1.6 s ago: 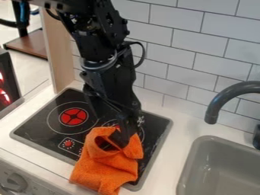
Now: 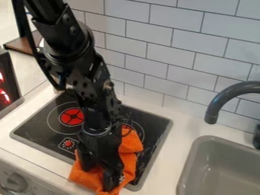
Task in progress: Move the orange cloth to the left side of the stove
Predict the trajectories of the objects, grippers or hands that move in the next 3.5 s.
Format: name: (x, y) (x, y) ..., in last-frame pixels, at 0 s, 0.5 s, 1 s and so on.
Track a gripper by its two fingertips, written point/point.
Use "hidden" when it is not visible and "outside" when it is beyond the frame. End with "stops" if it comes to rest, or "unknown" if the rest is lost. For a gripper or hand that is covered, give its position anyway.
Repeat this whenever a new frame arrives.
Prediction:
orange cloth: (107, 160) (116, 154) (126, 142) (124, 130) (103, 122) (84, 115) (83, 115) (83, 109)
black robot gripper: (87, 171)/(108, 191) (97, 159)/(118, 178) (109, 144)/(130, 162) (107, 132)/(127, 149) (86, 125)/(106, 139) (66, 118)/(88, 130) (65, 109)/(88, 120) (61, 88)/(86, 99)

